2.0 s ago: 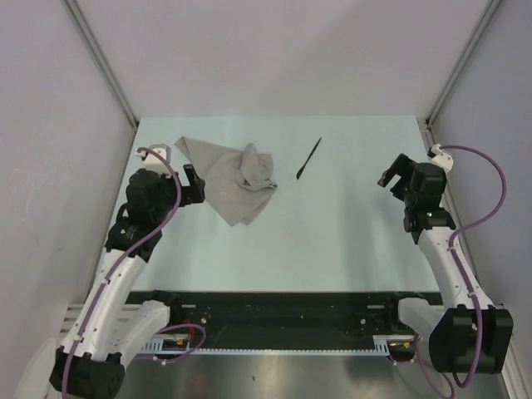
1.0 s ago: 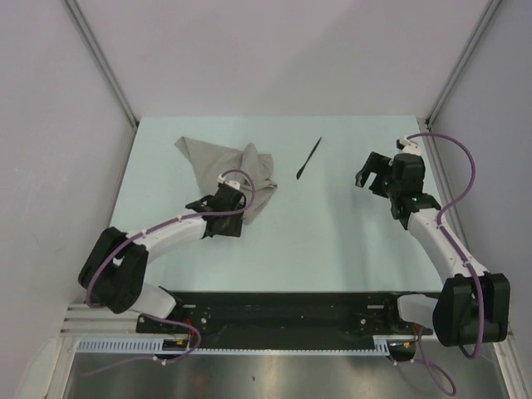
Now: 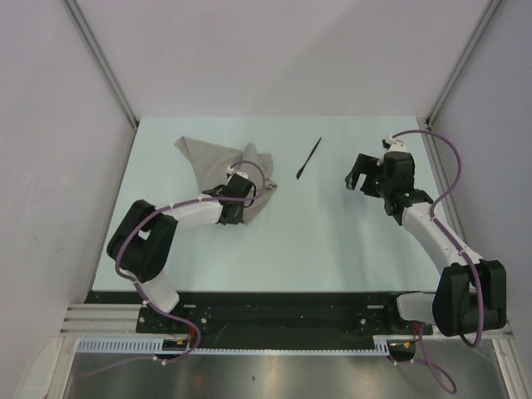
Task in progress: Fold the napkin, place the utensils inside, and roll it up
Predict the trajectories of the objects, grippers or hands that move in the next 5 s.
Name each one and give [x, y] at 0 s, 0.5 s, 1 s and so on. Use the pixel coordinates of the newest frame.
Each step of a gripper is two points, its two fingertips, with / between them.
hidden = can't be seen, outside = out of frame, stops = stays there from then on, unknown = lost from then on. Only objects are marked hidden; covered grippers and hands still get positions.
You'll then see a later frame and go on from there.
grey cloth napkin: [233, 177] [233, 175] [229, 173] [229, 173] [229, 173] [229, 176] [229, 181] [248, 206] [264, 224] [267, 221] [266, 215]
robot's left gripper: [231, 218]/[231, 218] [217, 210]/[217, 210] [188, 189]/[188, 189] [187, 187]/[187, 187] [186, 186]/[186, 186] [170, 174]/[170, 174] [118, 137]/[118, 137] [125, 150]/[125, 150] [173, 203]/[173, 203] [172, 197]/[172, 197] [179, 195]/[179, 195]
robot's right gripper: [346, 179]/[371, 185] [271, 205]/[293, 201] [242, 217]/[262, 210] [240, 228]/[256, 222] [249, 223]/[252, 222] [289, 207]/[289, 207] [355, 178]/[355, 178] [390, 165]/[395, 166] [277, 221]/[293, 213] [268, 270]/[282, 260] [270, 245]/[285, 241]

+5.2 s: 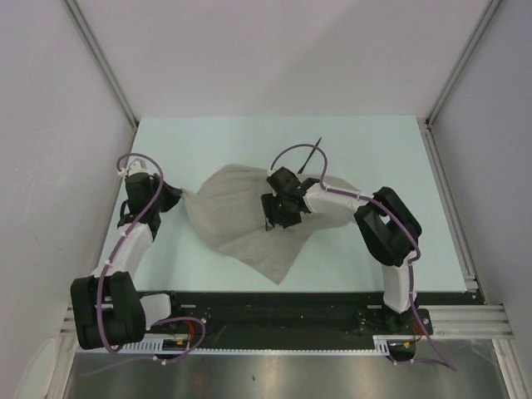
grey cloth napkin: [266, 213] [266, 208] [266, 208] [266, 208] [266, 208] [266, 208] [266, 208] [269, 204] [269, 154] [272, 139] [333, 182]
robot's left gripper: [180, 191]/[180, 191] [180, 187]/[180, 187] [181, 187]/[181, 187] [181, 187]/[181, 187] [181, 187]/[181, 187] [181, 187]/[181, 187] [182, 187]/[182, 187] [177, 179]/[177, 179] [166, 87]/[166, 87] [107, 56]/[107, 56] [102, 73]/[102, 73]
robot's right gripper: [269, 229]/[284, 226] [272, 242]/[287, 234] [272, 263]/[281, 257] [270, 268]/[280, 262] [269, 275]/[278, 269] [269, 274]/[277, 269] [275, 273]/[278, 270] [293, 246]/[293, 246] [351, 112]/[351, 112] [409, 81]/[409, 81] [362, 70]/[362, 70]

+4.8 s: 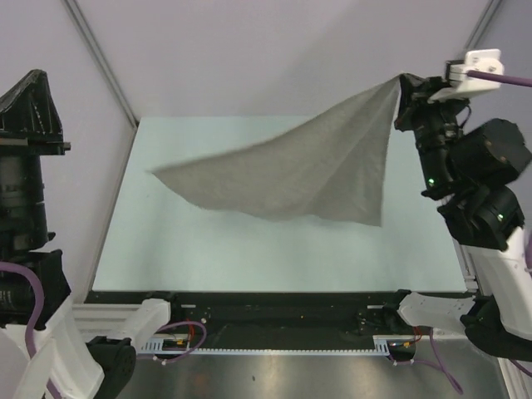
grey cloth napkin: [305, 168] [372, 201] [367, 196] [370, 195] [371, 197] [372, 198] [372, 198] [341, 163] [210, 186] [192, 211] [261, 231]
robot's left gripper: [45, 63]/[45, 63] [210, 147]/[223, 146] [291, 181]/[305, 187] [332, 163]/[343, 173] [351, 182]/[358, 191] [352, 192]/[358, 199] [346, 202]/[346, 202] [291, 154]/[291, 154] [208, 128]/[208, 128] [245, 148]/[245, 148] [284, 214]/[301, 226]
robot's right gripper: [401, 73]/[401, 73] [329, 106]/[329, 106] [345, 115]/[345, 115] [352, 112]/[352, 112] [359, 113]/[359, 113] [363, 113]/[363, 113] [370, 108]/[370, 108] [406, 87]/[406, 87] [436, 71]/[436, 71] [358, 99]/[358, 99] [321, 199]/[336, 197]

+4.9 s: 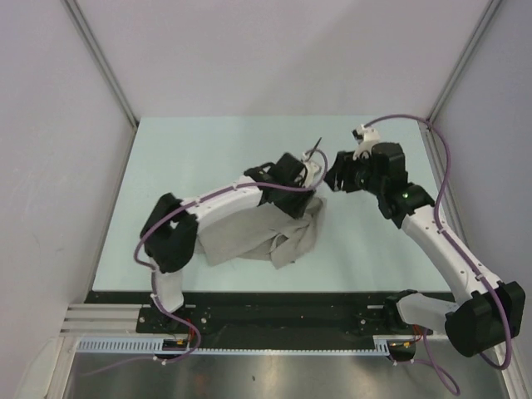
grey cloth napkin: [261, 230] [261, 233] [261, 233] [261, 233] [262, 232] [263, 231] [263, 229] [280, 206] [270, 171] [237, 175] [226, 199]
robot's left gripper: [290, 205]/[303, 214] [277, 198]/[295, 206] [280, 214]/[294, 218] [274, 221]/[289, 224] [279, 218]/[291, 221] [286, 220]/[290, 221] [286, 213]/[286, 213] [257, 158]/[257, 158] [162, 106]/[162, 106] [98, 121]/[98, 121] [114, 119]/[114, 119]
robot's right gripper: [323, 176]/[336, 174] [317, 231]/[333, 231] [310, 257]/[327, 258] [306, 266]/[323, 268] [301, 269]/[319, 271] [302, 267]/[316, 268] [313, 266]/[313, 266] [345, 213]/[345, 213] [374, 146]/[374, 146] [364, 117]/[364, 117] [308, 97]/[308, 97]

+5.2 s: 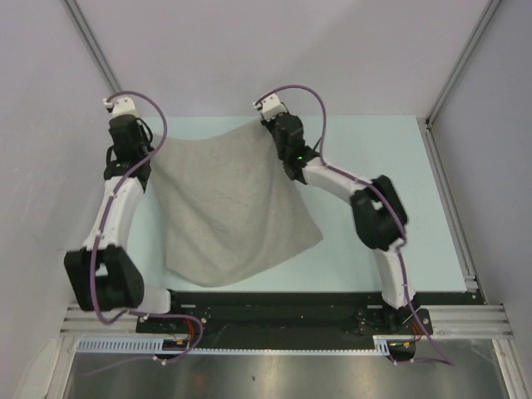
grey cloth napkin: [228, 208] [222, 212] [222, 213] [222, 213] [222, 213] [223, 212] [229, 209] [237, 206] [241, 205] stops
robot's left gripper: [135, 139]/[135, 139] [135, 145]/[159, 136] [206, 173]/[228, 168] [209, 168]/[233, 166] [200, 172]/[224, 170] [196, 173]/[220, 170] [194, 173]/[217, 170] [204, 182]/[226, 179] [208, 218]/[231, 213] [183, 225]/[206, 213] [176, 221]/[196, 206]
robot's right gripper: [279, 111]/[283, 109] [277, 138]/[299, 127] [302, 185]/[325, 183] [314, 225]/[333, 225] [314, 237]/[328, 237] [317, 235]/[325, 234] [323, 228]/[323, 228] [332, 191]/[332, 191] [340, 211]/[344, 211] [257, 259]/[271, 243] [229, 287]/[237, 268]

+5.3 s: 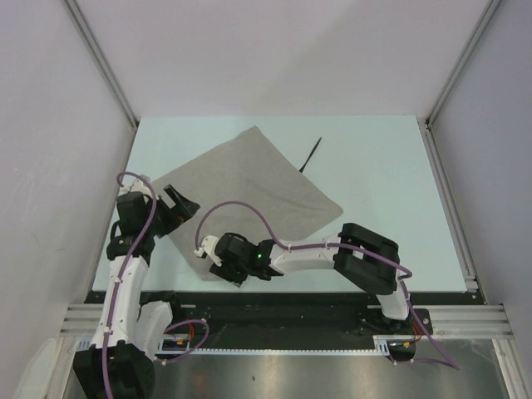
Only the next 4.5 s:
grey cloth napkin: [241, 204] [240, 196] stops
robot's left gripper: [177, 220]/[197, 206] [167, 207]/[189, 195] [194, 205]/[214, 197] [206, 194]/[217, 192] [202, 196]/[211, 194] [207, 200]/[215, 199] [206, 200]/[214, 198] [206, 198]/[212, 197] [210, 197]/[211, 197] [211, 197]/[212, 197]
robot's right gripper: [228, 279]/[231, 270] [220, 233]/[221, 233] [249, 197]/[264, 191] [277, 197]/[293, 189] [296, 194]/[313, 188] [297, 195]/[314, 190] [298, 197]/[314, 191] stops

